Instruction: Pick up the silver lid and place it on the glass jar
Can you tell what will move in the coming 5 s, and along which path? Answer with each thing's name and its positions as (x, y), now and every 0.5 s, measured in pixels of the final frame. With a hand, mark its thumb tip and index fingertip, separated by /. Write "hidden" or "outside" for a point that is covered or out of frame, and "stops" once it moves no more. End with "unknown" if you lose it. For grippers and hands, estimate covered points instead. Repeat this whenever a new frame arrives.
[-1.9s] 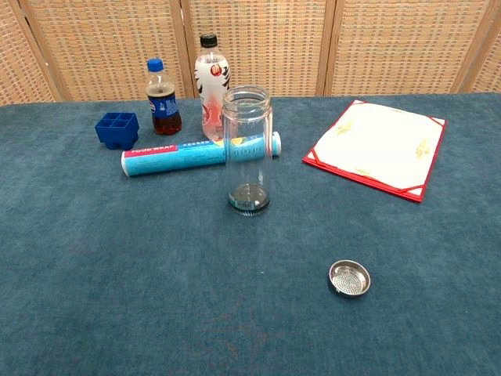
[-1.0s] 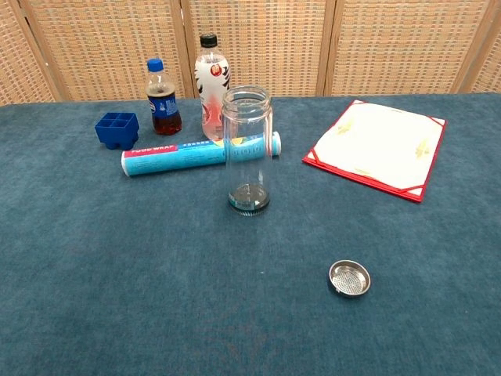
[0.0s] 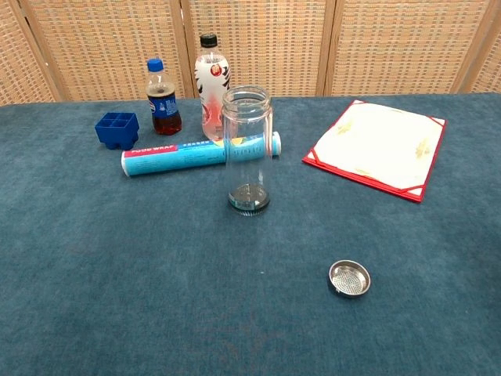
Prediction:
five-fingered robot hand: outside (481, 252)/(450, 188) (443, 273)/(423, 221) (411, 271)/(392, 222) (387, 273)/(370, 229) (366, 270)/(356, 239) (360, 274)/(352, 247) (354, 279)/(348, 254) (350, 282)/(346, 260) (349, 280)/(348, 262) (350, 275)/(351, 264)

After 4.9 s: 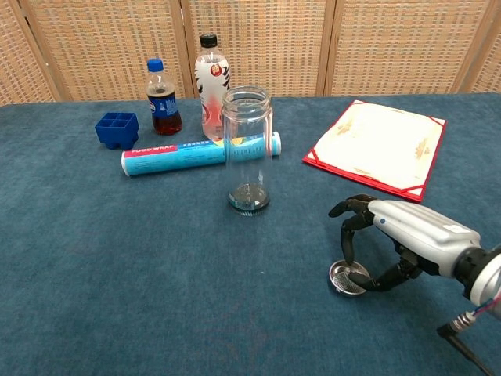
silver metal strainer lid: (349, 278) (350, 277) (350, 277) (353, 272) (368, 247) (400, 180) (372, 105) (320, 81) (279, 77) (251, 82) (240, 88)
five-fingered robot hand: (349, 275)/(350, 263) (351, 274)/(354, 265) (352, 274)/(356, 267) (354, 269)/(359, 263) (368, 241)/(373, 235) (400, 171)/(407, 164) (373, 91)/(380, 84) (321, 65)/(328, 57) (279, 60)/(284, 54) (252, 66)/(258, 61) (240, 73)/(245, 67)

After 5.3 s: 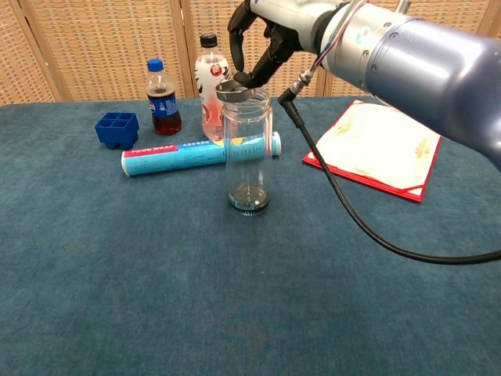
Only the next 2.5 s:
silver metal strainer lid: (236, 91) (228, 92) (230, 95) (247, 104) stops
five-fingered robot hand: (235, 76)/(240, 70) (226, 77)/(232, 71) (226, 82)/(230, 73) (235, 93)/(230, 72) (249, 79)/(239, 48) (377, 83)/(368, 20)

